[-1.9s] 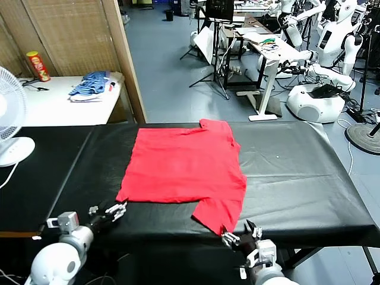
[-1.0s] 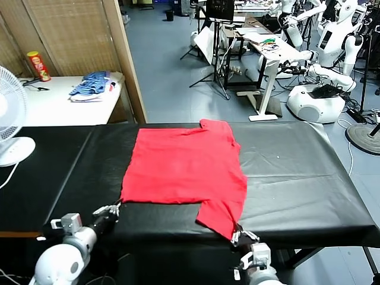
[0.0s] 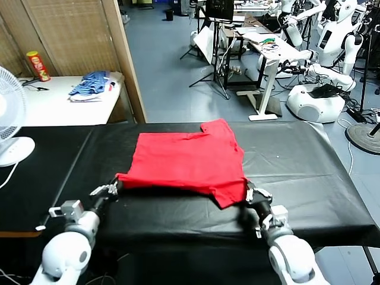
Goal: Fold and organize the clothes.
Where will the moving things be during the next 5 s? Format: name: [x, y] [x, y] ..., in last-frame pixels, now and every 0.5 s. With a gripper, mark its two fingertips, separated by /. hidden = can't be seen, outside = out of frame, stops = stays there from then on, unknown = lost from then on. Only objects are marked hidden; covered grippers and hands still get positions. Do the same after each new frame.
red T-shirt with bear print: [189, 162] [189, 161] [190, 160] [191, 160] [189, 170] [188, 181] [187, 187] stops
robot's left gripper: [119, 177]/[120, 176] [125, 168]/[126, 168] [121, 174]/[140, 174] [132, 182]/[137, 182] [126, 190]/[128, 190] [125, 213]/[127, 214] [112, 217]/[135, 223] [118, 165]/[139, 165] [125, 153]/[143, 151] [129, 156]/[140, 155] [134, 154]/[135, 154]
robot's right gripper: [244, 174]/[242, 174] [245, 170]/[238, 171] [255, 184]/[234, 190] [244, 192]/[242, 193] [253, 210]/[251, 210] [251, 222]/[247, 223] [264, 194]/[239, 200] [255, 142]/[234, 145] [236, 137]/[218, 139] [230, 142]/[217, 144] [226, 138]/[224, 138]

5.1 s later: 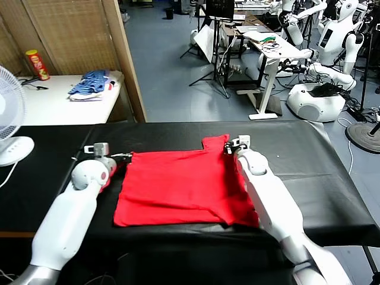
red T-shirt with bear print: [188, 186] [186, 188] [188, 197] [187, 201] [187, 201] [187, 201] [186, 201] [184, 199] [184, 199] [184, 199] [166, 198]
robot's left gripper: [133, 153]/[134, 153] [128, 156]/[130, 156] [124, 179]/[126, 179] [121, 197]/[123, 197] [113, 188]/[133, 191] [121, 181]/[140, 180] [131, 178]/[134, 177] [120, 174]/[132, 174] [110, 180]/[130, 178] [118, 198]/[133, 196] [115, 193]/[117, 193]
robot's right gripper: [226, 137]/[225, 137] [239, 155]/[237, 155] [240, 181]/[238, 181] [239, 193]/[237, 194] [257, 177]/[236, 182] [252, 172]/[232, 174] [238, 177]/[236, 177] [241, 175]/[228, 176] [250, 174]/[228, 176] [250, 170]/[228, 173] [255, 167]/[232, 169]

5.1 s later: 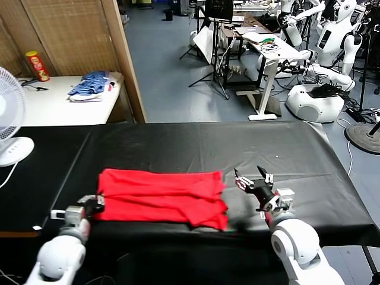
red T-shirt with bear print: [161, 198] [140, 195] [159, 195] [166, 196] [168, 196] [169, 196] [169, 196] [169, 197] [161, 194] [124, 185] [103, 181]
robot's left gripper: [104, 189]/[106, 190] [92, 185]/[95, 185] [159, 186]/[161, 186] [177, 185]/[179, 185] [183, 188]/[195, 187] [138, 180]/[159, 178] [128, 186]/[148, 183] [136, 192]/[151, 185] [142, 190]/[144, 189] [99, 175]/[102, 175] [80, 165]/[83, 165]
robot's right gripper: [255, 167]/[232, 169] [256, 170]/[233, 172] [261, 172]/[237, 173] [258, 173]/[235, 175] [248, 173]/[226, 176] [210, 175]/[189, 182] [205, 177]/[185, 188] [213, 167]/[191, 174] [226, 163]/[204, 168] [239, 167]/[216, 172] [237, 172]/[214, 177]

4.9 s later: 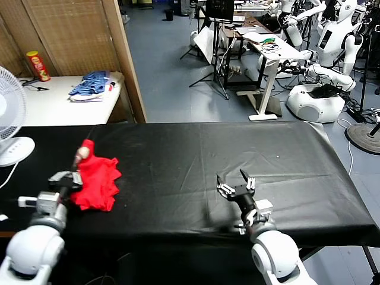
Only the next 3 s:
red T-shirt with bear print: [95, 180] [137, 184] [154, 194] [154, 194] [158, 191] [161, 188] [164, 186]
robot's left gripper: [69, 162]/[72, 163] [147, 178]/[149, 178] [181, 187]/[198, 192] [154, 182]/[177, 187] [139, 186]/[162, 189] [131, 186]/[154, 189] [115, 206]/[140, 209]
robot's right gripper: [237, 170]/[214, 175] [242, 175]/[220, 180] [223, 189]/[202, 194] [196, 188]/[181, 189] [188, 166]/[186, 168] [224, 167]/[204, 178] [265, 210]/[238, 213]

